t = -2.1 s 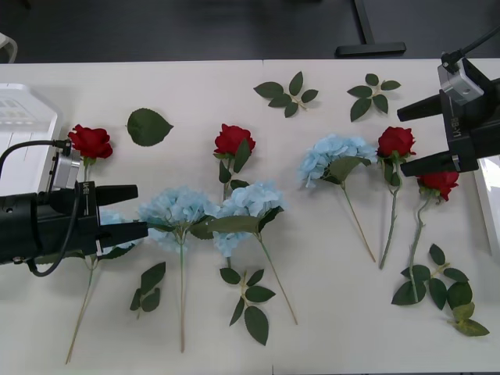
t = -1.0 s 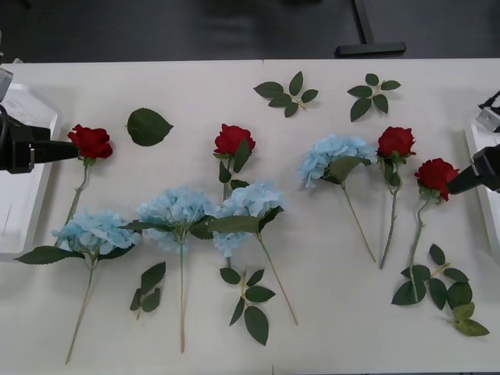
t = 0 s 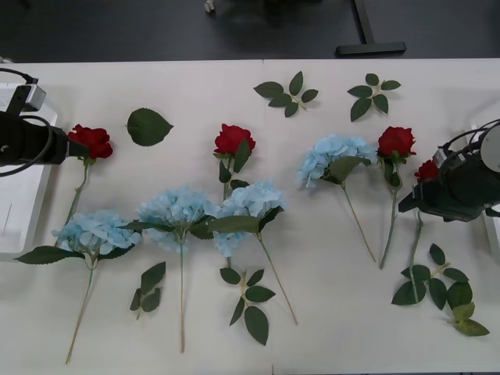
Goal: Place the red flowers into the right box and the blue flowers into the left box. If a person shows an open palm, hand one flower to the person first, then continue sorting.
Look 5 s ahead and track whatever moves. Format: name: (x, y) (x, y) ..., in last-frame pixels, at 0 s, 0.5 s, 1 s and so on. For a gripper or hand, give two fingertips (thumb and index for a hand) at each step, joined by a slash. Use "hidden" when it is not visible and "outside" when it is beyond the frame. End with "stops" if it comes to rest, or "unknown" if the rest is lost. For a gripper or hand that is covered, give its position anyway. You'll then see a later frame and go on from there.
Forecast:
red rose: (429, 209) (429, 209) (428, 208) (428, 197) (445, 166) hidden hidden hidden hidden hidden hidden
red rose: (85, 169) (85, 169) (85, 169) (85, 169) (86, 169) (89, 170) (97, 163) (102, 152) (125, 59) (203, 63) (269, 67)
robot's left gripper: (85, 151)/(48, 152) (103, 155)/(66, 154) (109, 168)/(73, 166) (114, 173)/(78, 168) (116, 177)/(80, 173) (104, 176)/(91, 175) (97, 175)/(96, 175) (108, 157)/(108, 157) (128, 73)/(128, 73) (195, 56)/(195, 56) (289, 73)/(289, 73)
robot's right gripper: (403, 208)/(442, 217) (398, 208)/(437, 217) (410, 209)/(426, 212) (417, 209)/(417, 209) (455, 156)/(456, 156) outside outside outside (443, 151)/(486, 150) (401, 174)/(442, 177) (401, 169)/(422, 150)

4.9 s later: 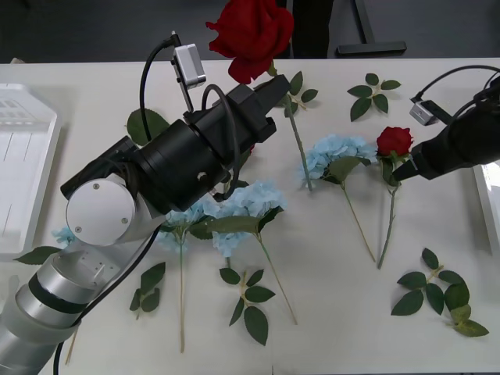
red rose: (266, 66) (281, 67) (281, 67) (281, 67) (284, 72) (289, 70) (374, 57) (497, 65) hidden hidden hidden
robot's left gripper: (285, 79)/(284, 79) (305, 78)/(305, 78) (306, 77)/(305, 77) (306, 77)/(305, 77) (306, 78)/(306, 78) (319, 70)/(296, 84) (318, 64)/(290, 82) (249, 98)/(236, 106) (126, 211)/(109, 210) (101, 289)/(61, 280) (97, 289)/(54, 277)
robot's right gripper: (397, 175)/(427, 163) (404, 148)/(407, 123) (370, 189)/(366, 150) (312, 186)/(315, 163) (309, 171)/(309, 171) (313, 173)/(313, 172) (393, 151)/(393, 151) outside outside outside (471, 173)/outside

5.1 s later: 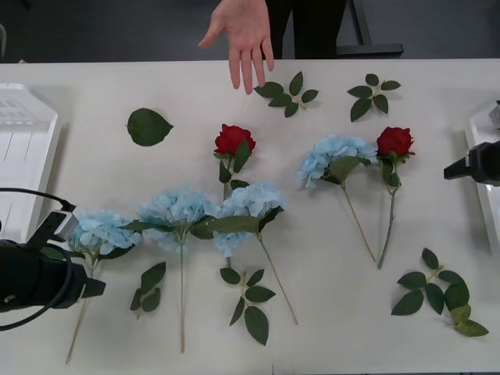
red rose with leaves: (393, 176) (393, 176) (393, 176) (392, 175) (403, 148) (445, 43) hidden hidden hidden hidden hidden
human hand: (200, 45)/(236, 87) (195, 49)/(233, 91) (192, 48)/(229, 89) (194, 52)/(231, 93) (200, 62)/(237, 100) (220, 57)/(255, 90) outside outside outside (267, 7)/(286, 6) outside
robot's right gripper: (448, 175)/(491, 181) (387, 192)/(428, 200) (366, 179)/(405, 187) (379, 180)/(392, 183) (396, 163)/(396, 163) (452, 7)/(453, 7) outside outside outside outside (350, 164)/(383, 144)

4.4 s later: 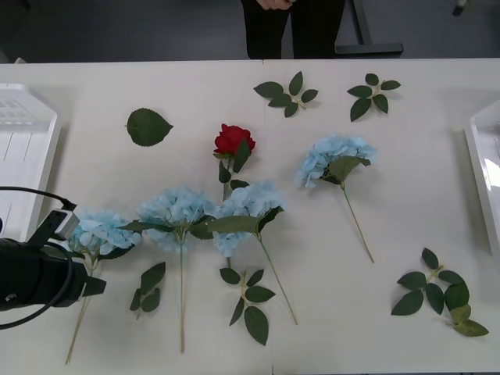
blue hydrangea: (338, 175) (338, 175) (338, 175) (338, 175) (335, 175) (332, 175) (334, 148) (313, 81) (272, 50) (249, 49) (232, 54)
blue hydrangea: (87, 255) (87, 255) (87, 255) (87, 255) (87, 255) (87, 255) (87, 255) (91, 248) (27, 169) (10, 148) (9, 145)
robot's left gripper: (100, 286)/(58, 275) (100, 286)/(58, 275) (100, 286)/(58, 275) (99, 286)/(57, 276) (83, 295)/(46, 277) (104, 281)/(70, 265) (100, 285)/(77, 274) (89, 278)/(89, 278) (2, 204)/(2, 204) outside outside
robot's right gripper: outside (341, 145)/(373, 128) (333, 194)/(367, 172) (327, 212)/(361, 194) (326, 207)/(353, 194) (338, 197)/(339, 197) (338, 180)/(338, 180) (303, 116)/(304, 116) (254, 94)/(254, 94) (218, 94)/(219, 94) (205, 104)/(206, 104)

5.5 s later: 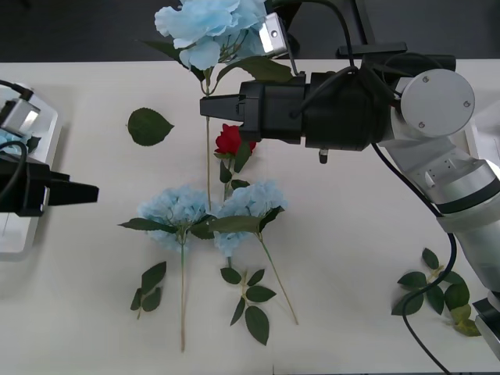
blue hydrangea: (215, 59) (213, 61) (212, 62) (213, 58) (120, 36) hidden (2, 184) stops
robot's left gripper: (96, 196)/(72, 183) (213, 197)/(186, 178) (228, 174)/(220, 169) (220, 167)/(219, 167) (152, 138)/(152, 138) outside outside outside (81, 237)/(42, 238) (179, 262)/(139, 252) (202, 259)/(171, 254)
robot's right gripper: (200, 103)/(200, 103) (199, 103)/(199, 103) (199, 104)/(199, 104) (198, 101)/(198, 101) (189, 100)/(205, 97) (218, 137)/(240, 119) (302, 227)/(327, 195) (317, 275)/(345, 239) (272, 280)/(305, 252) (252, 268)/(287, 244) (250, 257)/(270, 246)

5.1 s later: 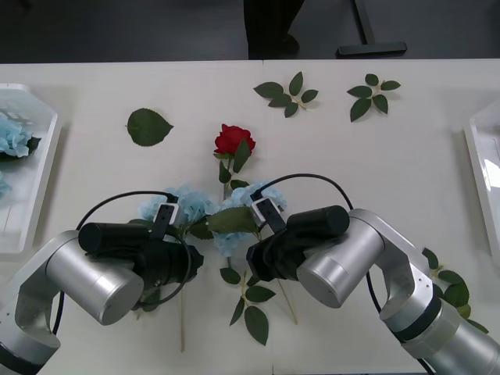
blue hydrangea: (177, 234) (100, 186) (23, 139) hidden hidden hidden hidden hidden hidden hidden hidden
blue hydrangea: (250, 228) (255, 173) (260, 119) (230, 52) (200, 52) (191, 57) (189, 57) (187, 57) (186, 55) (181, 53) (130, 33)
robot's left gripper: (199, 259)/(175, 255) (183, 245)/(183, 245) (29, 173)/(28, 173) outside outside (40, 180)/outside (197, 214)/(164, 208) (243, 168)/(212, 159) (238, 162)/(237, 162) (228, 162)/(227, 162) (142, 132)/(142, 132)
robot's right gripper: (253, 255)/(266, 248) (263, 248)/(263, 248) (273, 158)/(274, 158) (231, 76)/(231, 75) (204, 88)/(204, 88) (196, 98)/(196, 98) (193, 98)/(194, 98) (193, 99)/(193, 99) (192, 97)/(193, 96) (187, 94)/(196, 89) (184, 93)/(210, 79)

